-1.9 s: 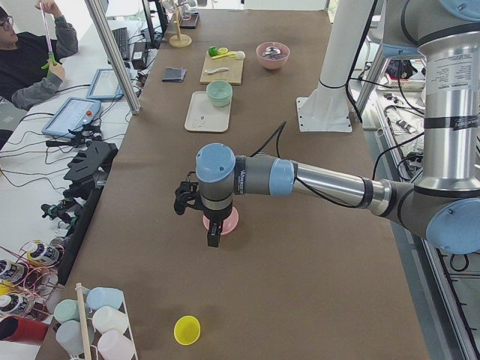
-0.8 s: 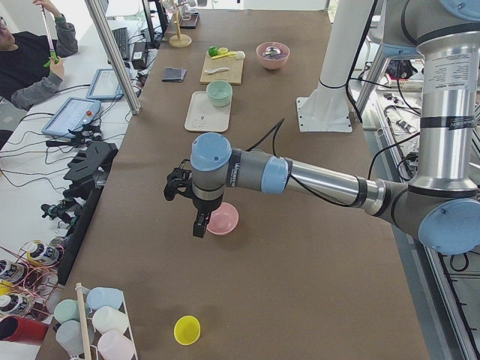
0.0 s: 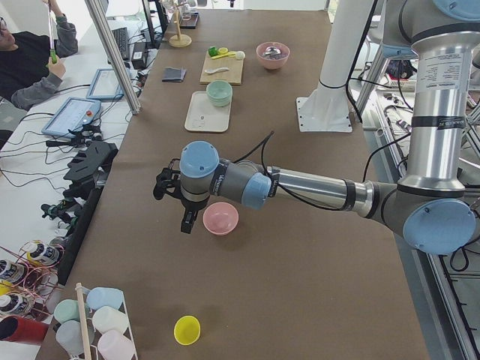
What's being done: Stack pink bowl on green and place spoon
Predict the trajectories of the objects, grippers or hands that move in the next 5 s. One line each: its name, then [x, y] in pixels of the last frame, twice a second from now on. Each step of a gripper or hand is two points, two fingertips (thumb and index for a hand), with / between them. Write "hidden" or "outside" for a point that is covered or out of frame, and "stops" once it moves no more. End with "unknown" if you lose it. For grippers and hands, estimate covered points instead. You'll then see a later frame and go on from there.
small pink bowl: [221, 218] [221, 218] [221, 218] [221, 218] [219, 210] [216, 193] [214, 177] [208, 142] [211, 107] [217, 85] [219, 85]
hand on the left: [48, 2]/[43, 0] [49, 2]/[45, 0] [48, 2]/[45, 0] [39, 2]/[33, 4] [32, 3]/[25, 5] [28, 4]/[22, 6] [24, 5]/[18, 6] stops
robot's left gripper: [188, 228]/[197, 203] [197, 235]/[205, 212] [201, 245]/[210, 223] [208, 244]/[215, 225] [212, 241]/[218, 227] [216, 231]/[216, 230] [212, 197]/[212, 196] [207, 142]/[207, 141] [218, 106]/[218, 106] [221, 91]/[220, 91] [224, 93]/[224, 92]
robot's right gripper: [230, 6]/outside [230, 14]/[227, 8] [230, 24]/[228, 18] [230, 28]/[228, 22] stops

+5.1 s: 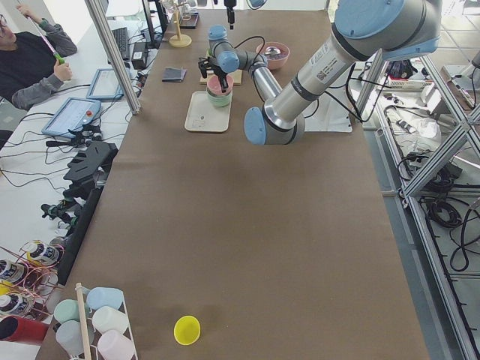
robot's left gripper: [224, 93]/[224, 92] [222, 95]/[222, 94] [223, 96]/[223, 96] [223, 98]/[222, 96] [221, 100]/[218, 88] [214, 119]/[215, 105] [195, 165]/[204, 148] [202, 220]/[212, 197] [214, 242]/[220, 217] [214, 250]/[219, 223] [213, 250]/[218, 224]
robot's right gripper: [230, 29]/[228, 22] [230, 29]/[227, 22] [229, 29]/[227, 22] [229, 28]/[226, 22] [227, 28]/[225, 22] [224, 28]/[221, 22] [223, 35]/[219, 29] [225, 50]/[219, 43] [226, 61]/[221, 53] [227, 66]/[222, 58] [226, 67]/[223, 59]

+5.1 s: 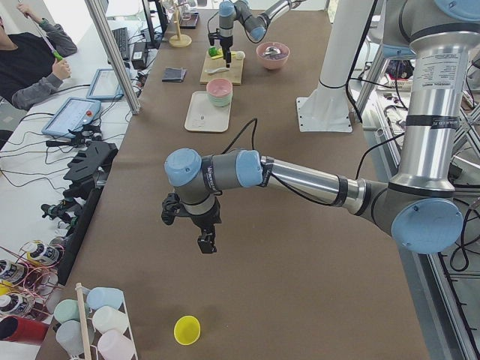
white spoon: [216, 70] [216, 70] [216, 70] [216, 70] [214, 69] [210, 65] [206, 61] [212, 75] [217, 82] [219, 86] [223, 88]
robot's right gripper: [225, 67]/[223, 60] [223, 70]/[221, 64] [222, 70]/[221, 66] [222, 71]/[221, 67] [221, 69]/[220, 68] [214, 61]/[213, 60] [214, 62]/[214, 60] [222, 79]/[222, 77] [226, 86]/[226, 84] [227, 87]/[227, 84] [222, 85]/[224, 75]

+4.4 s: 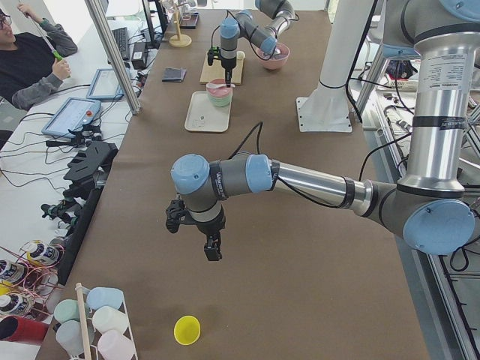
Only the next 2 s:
robot's right gripper: [227, 87]/[227, 84] [224, 86]/[225, 77] [208, 65]/[209, 55] [202, 37]/[202, 29] [212, 17]/[210, 9]

